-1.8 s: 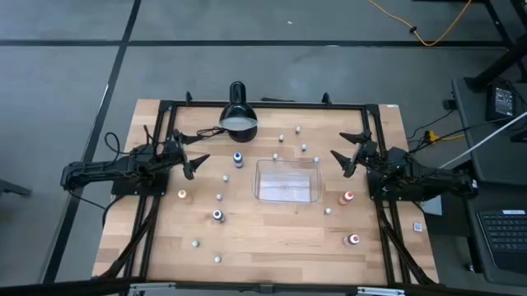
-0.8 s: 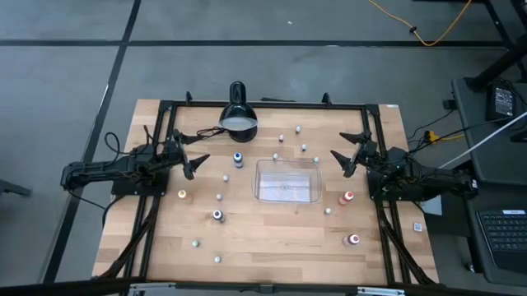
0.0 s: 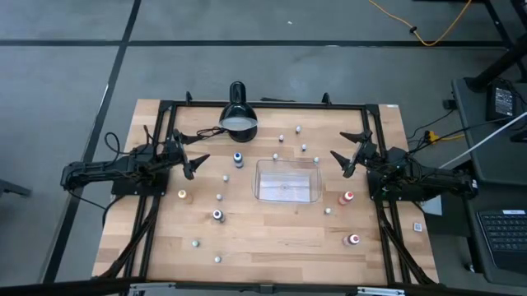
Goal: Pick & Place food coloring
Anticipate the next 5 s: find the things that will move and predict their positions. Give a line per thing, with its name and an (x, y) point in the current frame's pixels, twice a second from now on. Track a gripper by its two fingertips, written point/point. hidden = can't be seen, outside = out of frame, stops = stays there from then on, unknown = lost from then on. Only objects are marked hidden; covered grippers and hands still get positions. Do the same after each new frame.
robot's right gripper: (330, 151)/(340, 133) (331, 150)/(339, 134) (331, 149)/(338, 135) (333, 148)/(338, 136) (336, 136)/(343, 122) (329, 125)/(339, 108) (315, 120)/(326, 101) (301, 129)/(308, 108) (301, 122)/(304, 101) (301, 116)/(307, 99) (298, 123)/(302, 108)

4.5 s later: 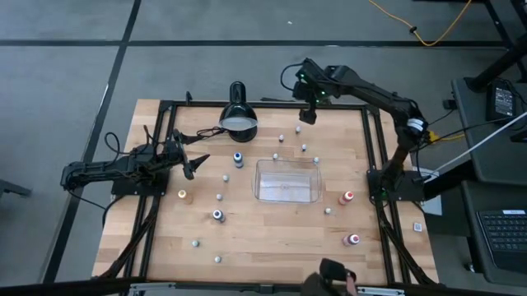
robot's right gripper: (301, 116)/(307, 99) (298, 123)/(302, 108) (300, 133)/(302, 118) (298, 137)/(300, 122) (297, 140)/(299, 125) (299, 139)/(301, 127) (297, 134)/(298, 124) (296, 134)/(298, 124) (297, 135)/(298, 126) stops

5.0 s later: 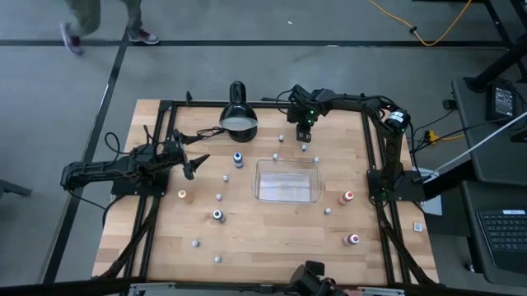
robot's right gripper: (298, 133)/(298, 129) (299, 127)/(299, 124) (300, 134)/(301, 131) (304, 159)/(305, 155) (300, 176)/(301, 173) (303, 179)/(304, 176) (303, 180)/(304, 177) (303, 181)/(303, 177) (303, 182)/(304, 177) (302, 182)/(303, 172) (298, 185)/(300, 169)

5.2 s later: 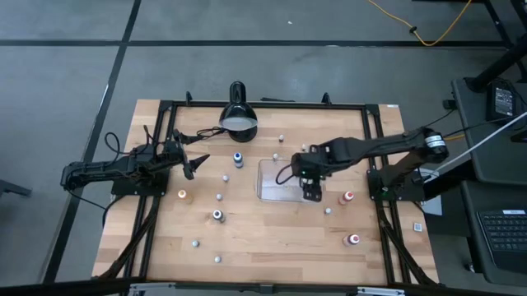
robot's right gripper: (305, 188)/(308, 172) (324, 204)/(328, 186) (330, 217)/(333, 199) (333, 218)/(334, 201) (326, 215)/(327, 198) (326, 215)/(327, 198) (325, 216)/(325, 200) (326, 213)/(326, 204) (327, 213)/(327, 204) (327, 210)/(327, 207) (332, 213)/(332, 210)

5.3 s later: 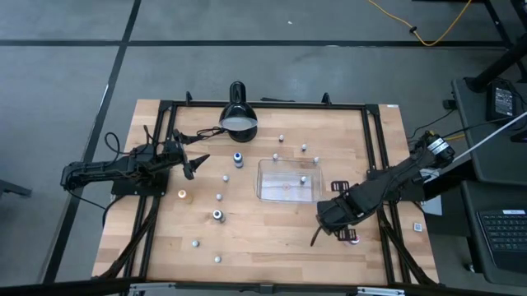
robot's right gripper: (337, 215)/(336, 212) (324, 205)/(324, 202) (306, 179)/(306, 175) (291, 178)/(291, 175) (292, 181)/(293, 178) (295, 180)/(296, 175) (295, 180)/(296, 173) (295, 174)/(298, 162) (294, 154)/(299, 143) (294, 125)/(302, 116) (286, 126)/(296, 120)

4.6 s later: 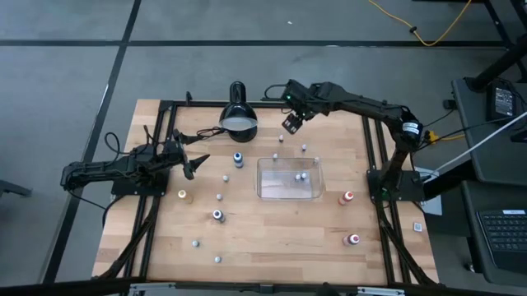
robot's right gripper: (293, 122)/(301, 113) (285, 130)/(295, 124) (277, 134)/(287, 129) (275, 138)/(285, 132) (276, 141)/(284, 135) (278, 140)/(283, 137) (283, 137)/(285, 135) (299, 129)/(301, 128) (312, 144)/(314, 142) (311, 172)/(312, 170) (309, 184)/(311, 182)

